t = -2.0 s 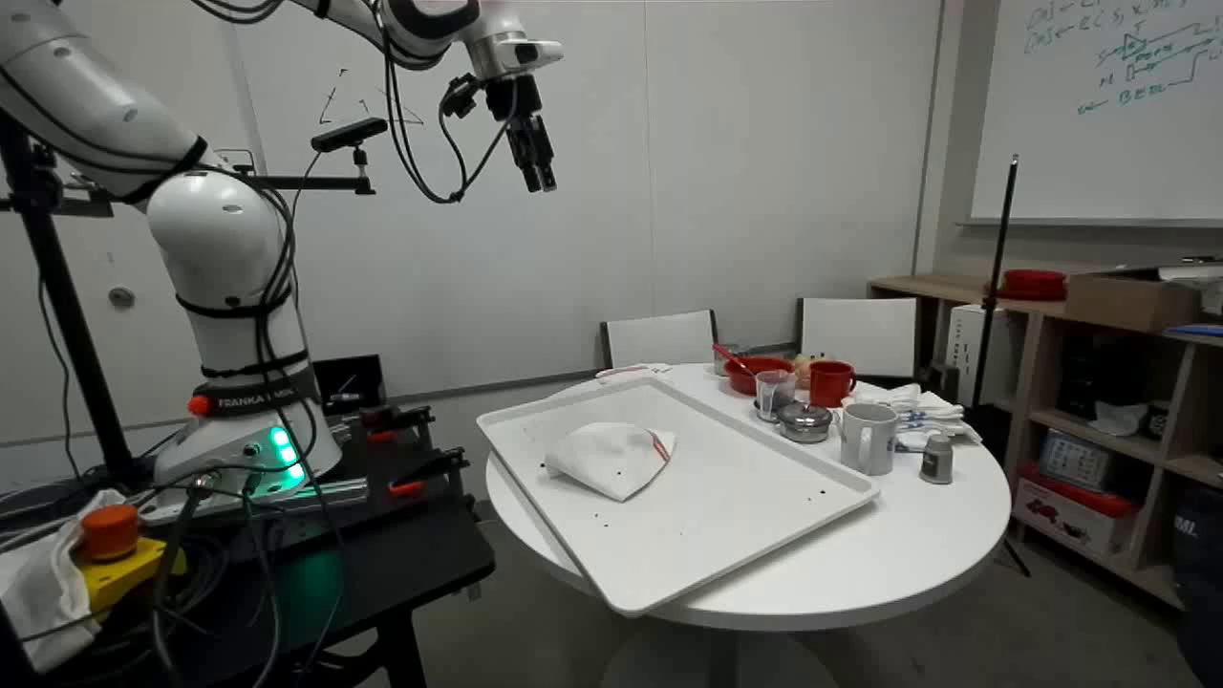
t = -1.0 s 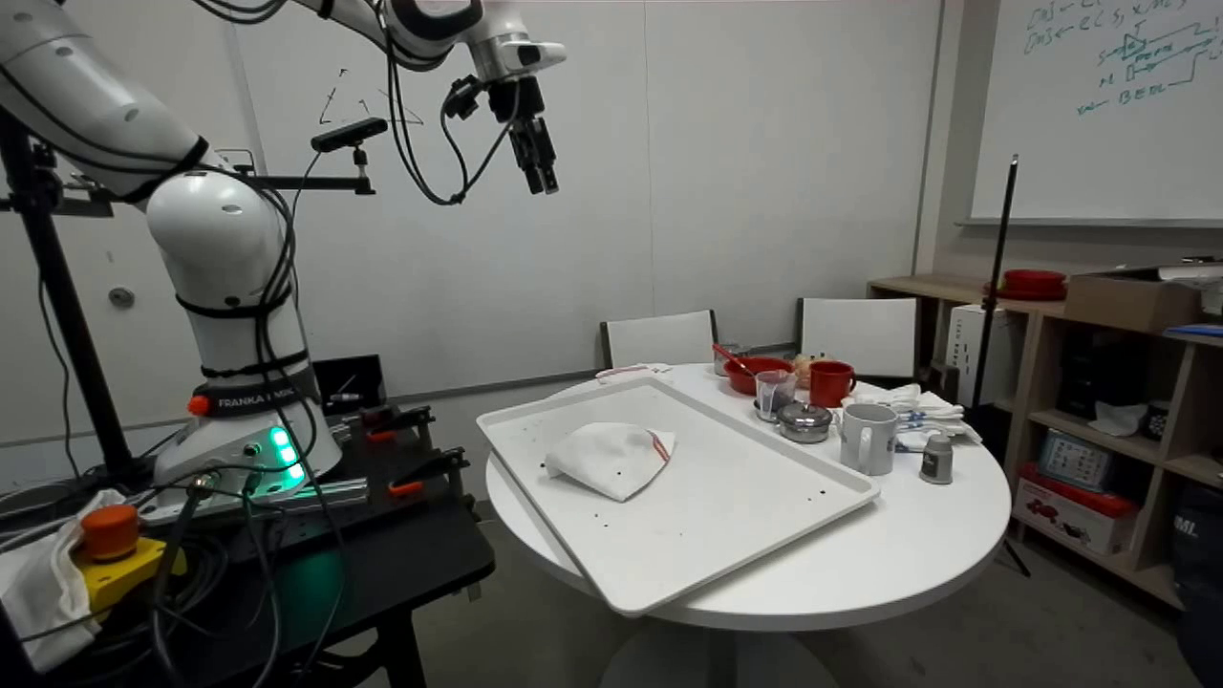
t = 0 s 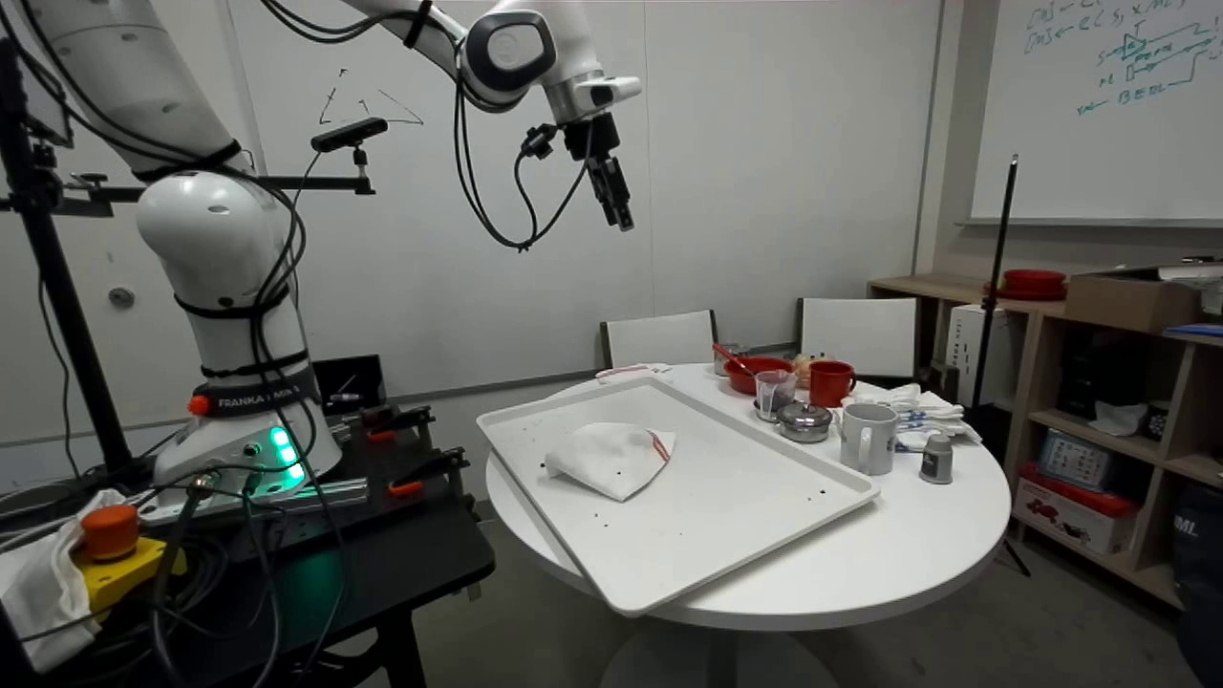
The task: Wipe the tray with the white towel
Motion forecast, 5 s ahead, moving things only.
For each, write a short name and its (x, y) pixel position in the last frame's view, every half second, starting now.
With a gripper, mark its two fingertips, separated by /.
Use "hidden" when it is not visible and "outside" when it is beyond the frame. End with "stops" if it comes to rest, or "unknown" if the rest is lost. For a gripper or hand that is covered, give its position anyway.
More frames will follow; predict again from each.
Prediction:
gripper: (630, 229)/(617, 224) (659, 253)/(647, 244) (669, 285)/(659, 273) (639, 318)/(633, 303) (633, 331)/(630, 315) (633, 335)/(630, 319) (635, 379)/(635, 360) (624, 431)/(625, 410) (624, 458)/(626, 437) (633, 471)/(633, 458) (638, 471)/(638, 469)

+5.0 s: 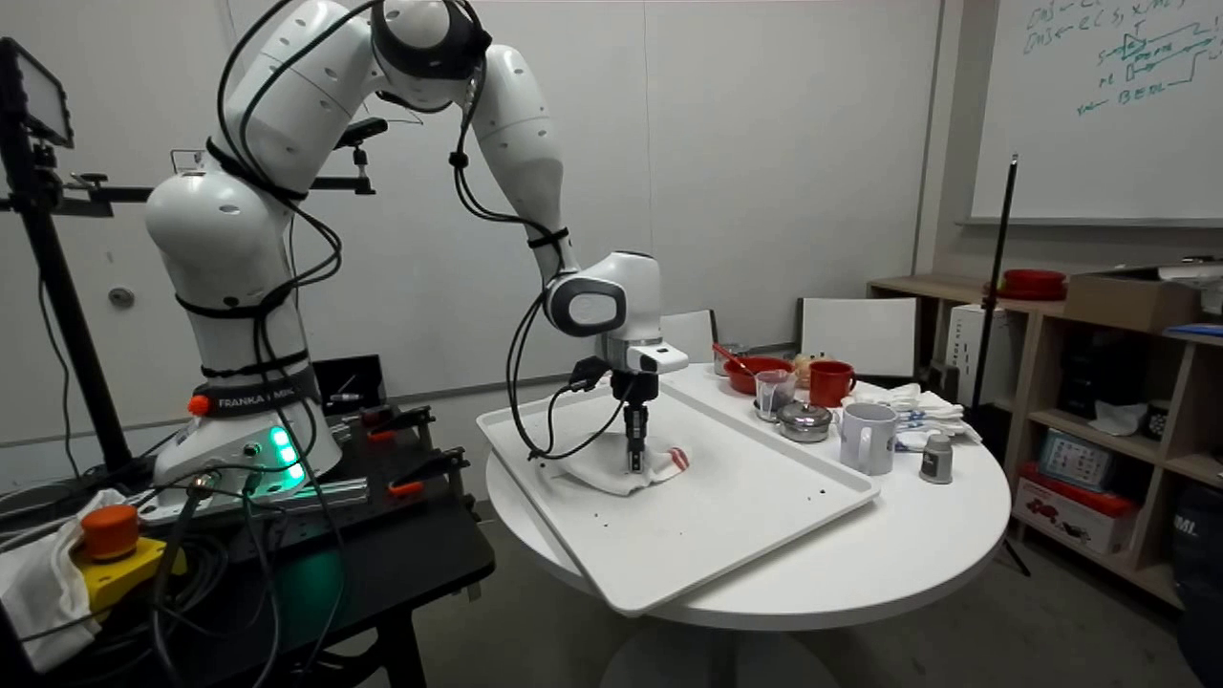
white towel with red stripes: (615, 462) (608, 461) (587, 443) (573, 432) (563, 425) (554, 420) (553, 418) (552, 415) (552, 407) (564, 383) (598, 361)
gripper: (638, 471)/(638, 469) (629, 470)/(628, 469) (609, 448)/(606, 448) (596, 433)/(593, 433) (581, 423)/(577, 424) (570, 414)/(566, 415) (572, 400)/(569, 401) (571, 400)/(568, 401) (571, 396)/(567, 396) (582, 352)/(578, 353) (619, 332)/(616, 333)

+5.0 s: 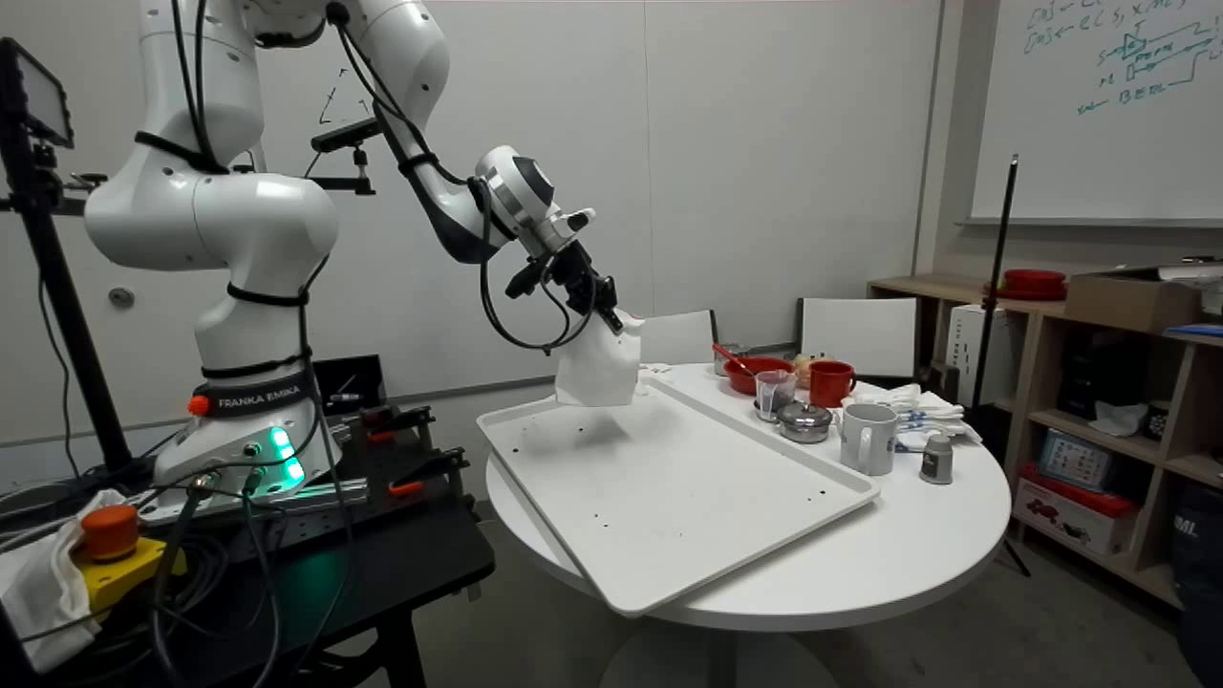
white towel with red stripes: (598, 361) (627, 352) (636, 359) (656, 356) (661, 378) (678, 379) (678, 380) (678, 381) (678, 398) (708, 437) (738, 476)
gripper: (619, 332)/(616, 333) (649, 313)/(646, 314) (662, 319)/(660, 319) (685, 320)/(683, 318) (692, 347)/(691, 343) (706, 351)/(704, 347) (704, 352)/(703, 347) (705, 352)/(703, 347) (713, 372)/(712, 367) (753, 399)/(753, 394) (768, 454)/(769, 450)

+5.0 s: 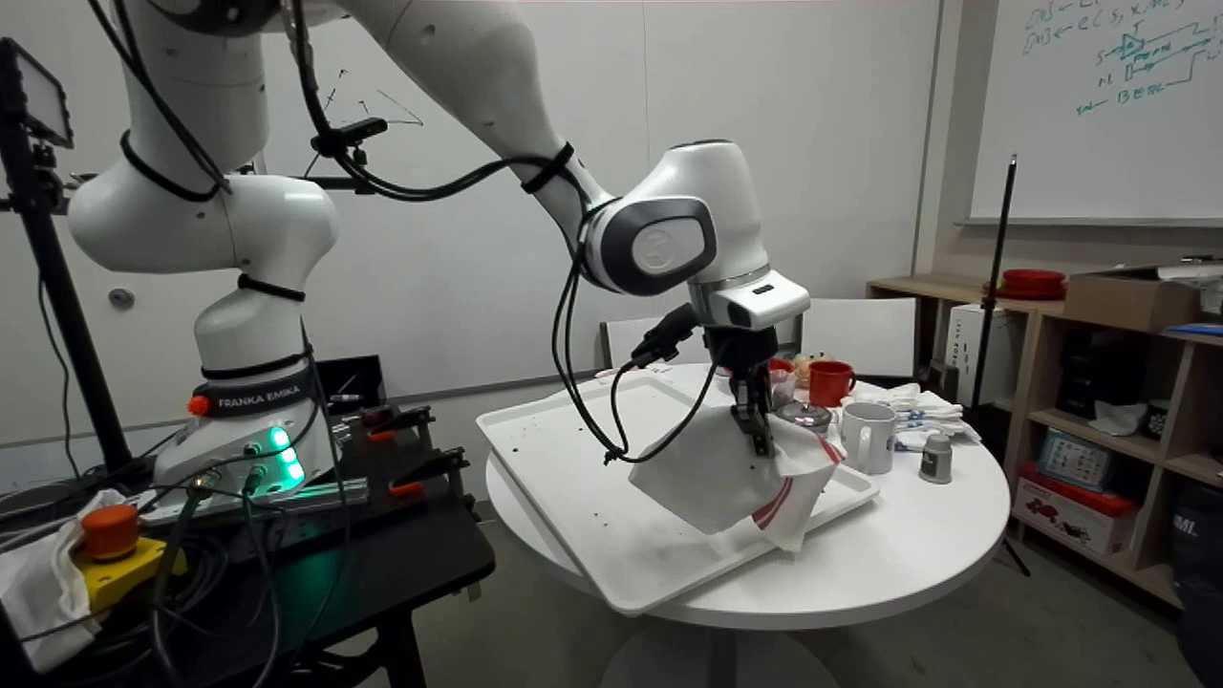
white towel with red stripes: (738, 476) (731, 498) (725, 520) (717, 540) (696, 528) (677, 517) (660, 503) (649, 492) (644, 487) (639, 483) (635, 480)
gripper: (768, 454)/(769, 450) (756, 498)/(756, 495) (738, 531)/(738, 528) (725, 548)/(725, 547) (719, 527)/(717, 528) (699, 512)/(697, 513) (673, 493)/(671, 493) (663, 480)/(661, 479) (660, 473)/(659, 472) (654, 470)/(652, 469) (643, 471)/(641, 470)

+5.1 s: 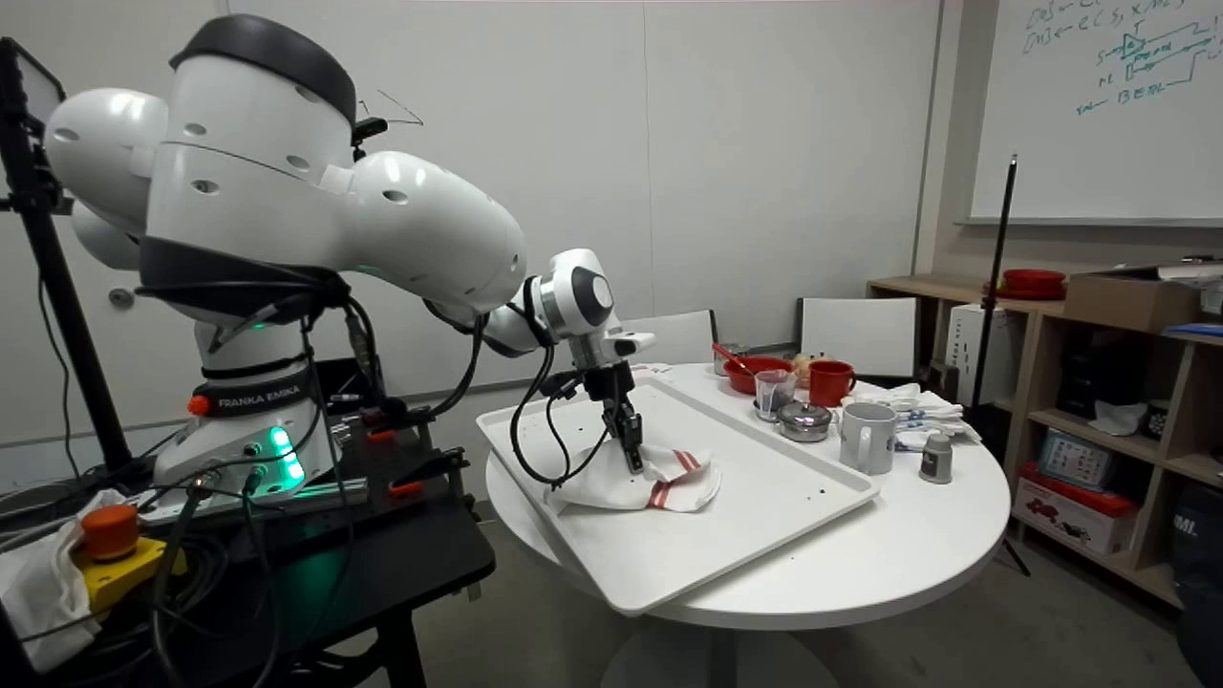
white towel with red stripes: (634, 480) (630, 477) (625, 472) (618, 464) (611, 456) (610, 455) (610, 455) (610, 455) (609, 454) (603, 446) (585, 431)
gripper: (641, 471)/(639, 470) (633, 474)/(631, 474) (629, 470)/(626, 470) (621, 463)/(618, 464) (612, 455)/(610, 456) (611, 454)/(608, 455) (611, 454)/(608, 455) (611, 454)/(608, 455) (612, 453)/(609, 454) (605, 445)/(602, 446) (586, 431)/(583, 432)

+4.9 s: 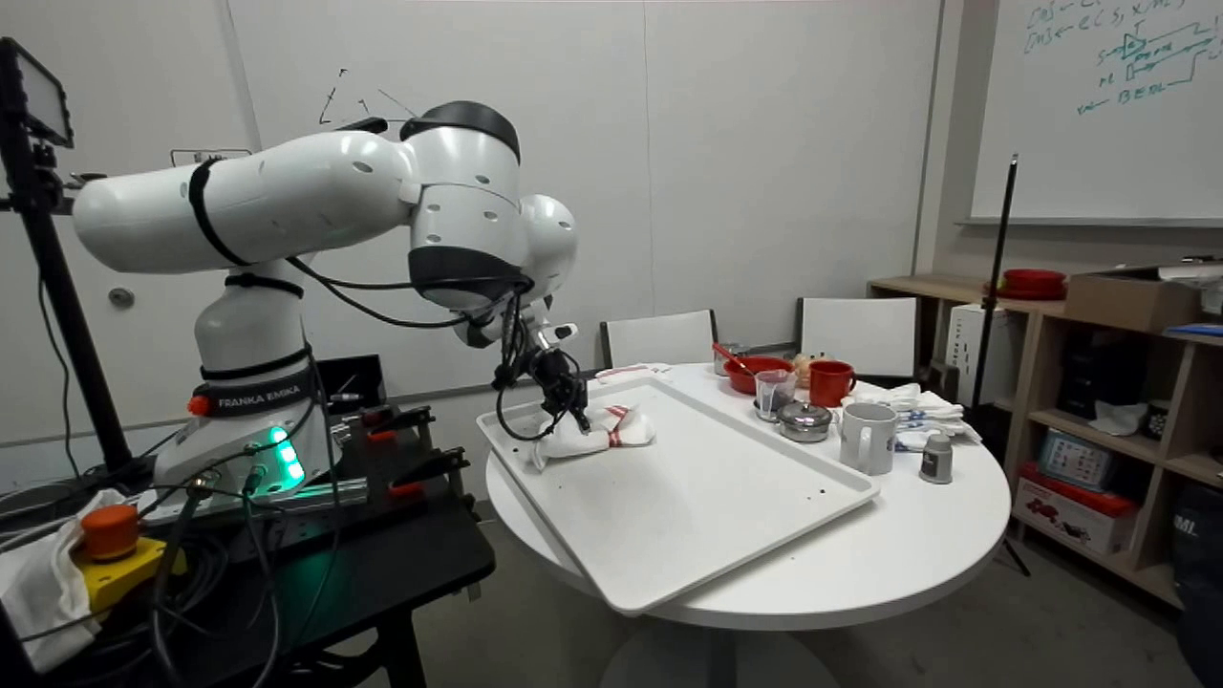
white towel with red stripes: (587, 432) (572, 423) (567, 420) stops
gripper: (588, 433)/(585, 434) (570, 422)/(567, 424) (559, 416)/(555, 418) (553, 414)/(550, 417) (553, 414)/(549, 416) (553, 414)/(549, 416) (558, 408)/(541, 418) (560, 390)/(532, 409) (569, 370)/(544, 391) (575, 354)/(551, 377) (575, 352)/(552, 375)

